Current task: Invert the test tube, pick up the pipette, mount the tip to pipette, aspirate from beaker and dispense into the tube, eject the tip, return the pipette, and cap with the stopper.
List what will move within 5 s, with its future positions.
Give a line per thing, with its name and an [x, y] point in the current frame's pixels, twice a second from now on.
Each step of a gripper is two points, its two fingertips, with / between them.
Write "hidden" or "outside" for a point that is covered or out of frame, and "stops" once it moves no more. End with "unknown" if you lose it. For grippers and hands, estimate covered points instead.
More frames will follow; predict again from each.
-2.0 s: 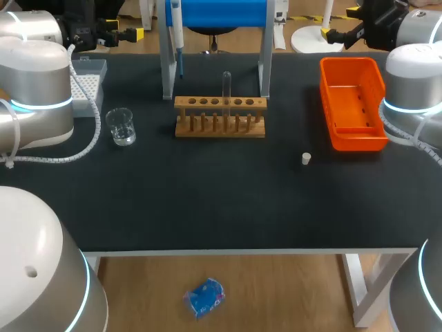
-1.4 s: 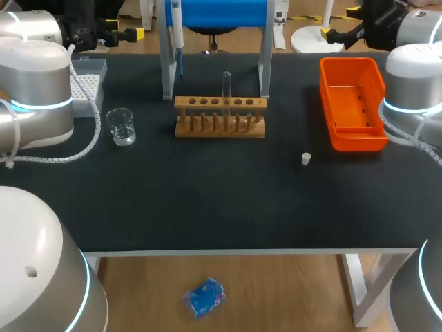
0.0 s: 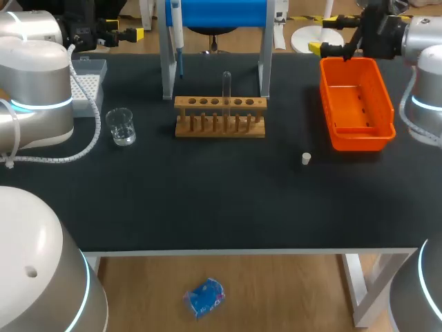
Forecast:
robot's left gripper: [119, 24]/[141, 31] [135, 41]/[150, 59] [149, 55]/[154, 81] [152, 55]/[157, 81] [166, 73]/[170, 98] [173, 78]/[178, 101] stops
robot's right gripper: [307, 45]/[319, 24] [302, 51]/[309, 30] [279, 82]/[278, 58] [281, 80]/[278, 57] [265, 95]/[263, 72] [247, 96]/[243, 72] [231, 95]/[227, 73] [220, 94]/[216, 74] [217, 89]/[215, 81] stops

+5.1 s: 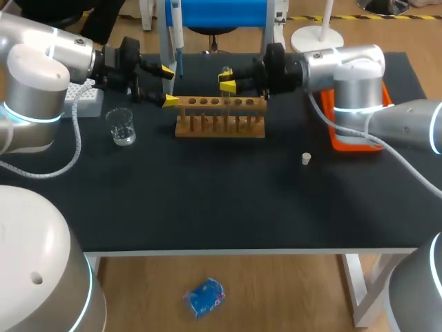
clear glass test tube: [226, 96] [227, 93] [227, 90] [228, 86] [230, 80] [240, 79] [245, 81] [244, 84] [246, 90] [246, 93] [241, 93]
robot's left gripper: [174, 76]/[178, 99] [174, 76]/[178, 99] [174, 76]/[178, 99] [174, 76]/[178, 99] [174, 76]/[178, 99] [181, 61]/[181, 94] [184, 60]/[184, 96] [184, 65]/[185, 102] [188, 76]/[186, 108] [191, 83]/[187, 107] [211, 85]/[208, 111]
robot's right gripper: [217, 85]/[216, 80] [219, 82]/[218, 76] [219, 77]/[218, 72] [220, 72]/[218, 66] [222, 60]/[221, 55] [234, 56]/[232, 55] [236, 50]/[233, 51] [235, 52]/[233, 57] [235, 60]/[234, 67] [239, 62]/[238, 69] [237, 67]/[236, 73]

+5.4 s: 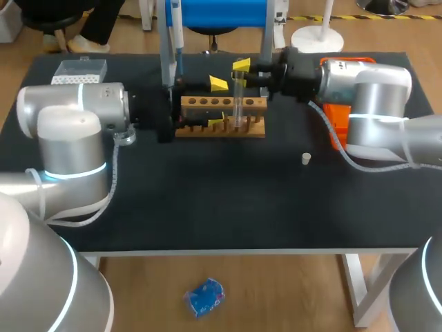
clear glass test tube: [238, 93] [235, 93] [231, 92] [228, 92] [224, 91] [220, 89] [216, 86] [212, 81] [210, 77] [215, 76] [220, 74]
robot's left gripper: [228, 89]/[224, 116] [235, 90]/[231, 117] [237, 95]/[234, 113] [237, 100]/[236, 111] [238, 103]/[237, 109] [231, 97]/[230, 104] [220, 93]/[220, 101] [216, 86]/[216, 95] [222, 71]/[222, 80] [225, 70]/[225, 77] [229, 63]/[229, 69]
robot's right gripper: [230, 67]/[229, 73] [222, 66]/[221, 72] [219, 67]/[218, 73] [218, 67]/[217, 73] [218, 67]/[217, 74] [227, 54]/[223, 78] [248, 50]/[245, 63] [250, 58]/[247, 61] [274, 83]/[272, 70] [282, 96]/[280, 71] [288, 104]/[284, 78]

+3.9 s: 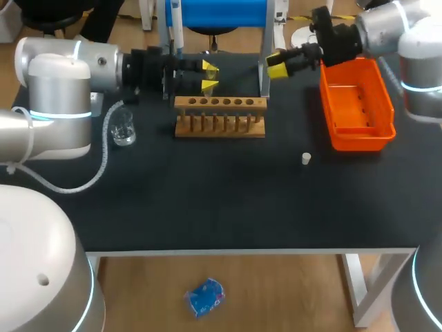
clear glass test tube: [209, 77] [214, 76] [219, 75] [224, 73] [226, 73] [227, 72] [226, 72] [226, 72] [226, 73] stops
robot's left gripper: [219, 72]/[219, 80] [225, 70]/[225, 77] [228, 65]/[228, 71] [233, 58]/[233, 65] [233, 56]/[233, 62] [235, 55]/[235, 61] [233, 57]/[233, 63] [234, 58]/[234, 64] [233, 58]/[233, 64] [234, 61]/[234, 66] [236, 61]/[236, 67]
robot's right gripper: [267, 74]/[264, 64] [283, 95]/[280, 72] [286, 103]/[283, 77] [285, 115]/[281, 88] [274, 121]/[270, 95] stops

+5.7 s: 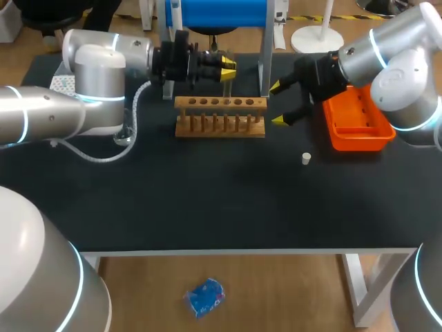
clear glass test tube: [229, 79] [228, 83] [227, 86] [227, 89] [227, 92] stops
robot's left gripper: [236, 66]/[236, 71] [235, 70]/[235, 76] [234, 76]/[233, 80] [233, 78]/[233, 83] [231, 73]/[231, 85] [218, 64]/[220, 84] [193, 57]/[199, 77] [175, 52]/[187, 72] [167, 54]/[185, 74] [135, 62]/[157, 79] [107, 64]/[128, 81]
robot's right gripper: [271, 122]/[269, 95] [271, 122]/[269, 95] [271, 122]/[269, 95] [271, 122]/[269, 95] [271, 122]/[269, 95] [271, 122]/[269, 95] [271, 122]/[269, 95] [271, 122]/[269, 95] [271, 122]/[269, 95] [269, 132]/[268, 106] [272, 154]/[267, 123]

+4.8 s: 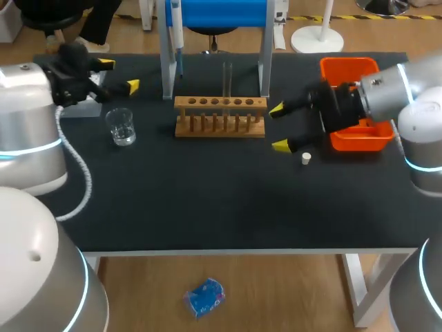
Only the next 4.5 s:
robot's left gripper: [115, 65]/[136, 81] [106, 64]/[126, 81] [88, 66]/[109, 80] [70, 71]/[91, 82] [67, 72]/[89, 83] [57, 70]/[81, 81] [50, 76]/[73, 86] [47, 78]/[70, 88] [48, 78]/[70, 87] [51, 75]/[70, 85]
robot's right gripper: [271, 146]/[268, 118] [274, 155]/[269, 125] [268, 172]/[260, 143] [266, 181]/[257, 152] stops

